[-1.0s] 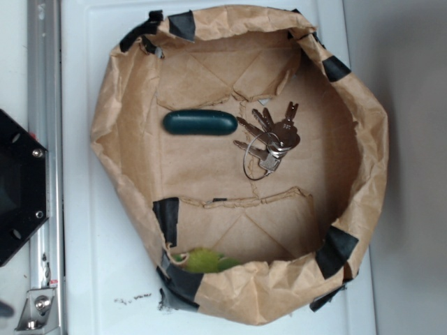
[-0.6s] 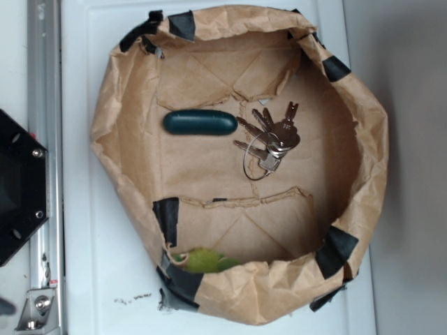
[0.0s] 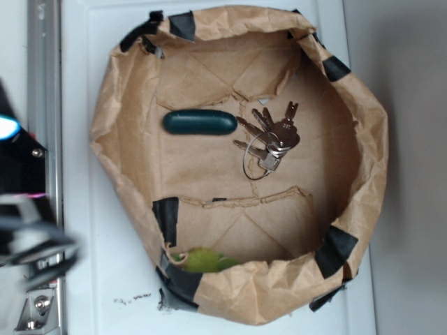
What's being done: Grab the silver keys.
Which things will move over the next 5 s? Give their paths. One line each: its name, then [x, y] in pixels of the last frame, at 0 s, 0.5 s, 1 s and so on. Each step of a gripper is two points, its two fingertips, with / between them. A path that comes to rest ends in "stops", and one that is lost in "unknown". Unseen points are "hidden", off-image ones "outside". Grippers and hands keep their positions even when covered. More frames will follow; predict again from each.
robot's right gripper: [13, 133]/[37, 234] [67, 120]/[112, 194] [68, 121]/[112, 194] [168, 125]/[215, 187] [203, 137]/[247, 189] [208, 143]/[250, 190] [223, 140]/[265, 187] [240, 135]/[286, 176] [233, 132]/[283, 165] [233, 132]/[283, 165] [242, 142]/[291, 176]

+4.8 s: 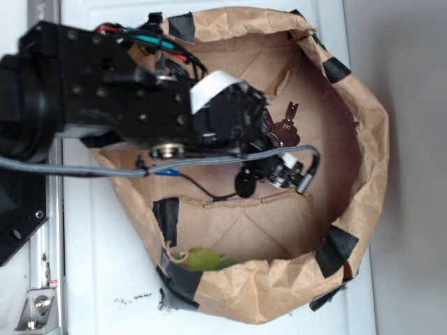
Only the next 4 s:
silver keys on wire ring: [270, 138] [270, 138] [271, 139] [271, 138] [269, 134] [268, 131] hidden hidden [228, 137]
dark green toy cucumber: hidden [204, 116] [205, 117] [206, 117] hidden hidden [196, 124] hidden hidden
robot's right gripper: [233, 134]/[283, 166] [240, 157]/[285, 193] [244, 164]/[279, 193] [249, 172]/[267, 186] [255, 164]/[267, 173] [250, 154]/[264, 163] [217, 98]/[235, 105] [226, 88]/[245, 98] [227, 153]/[243, 166]

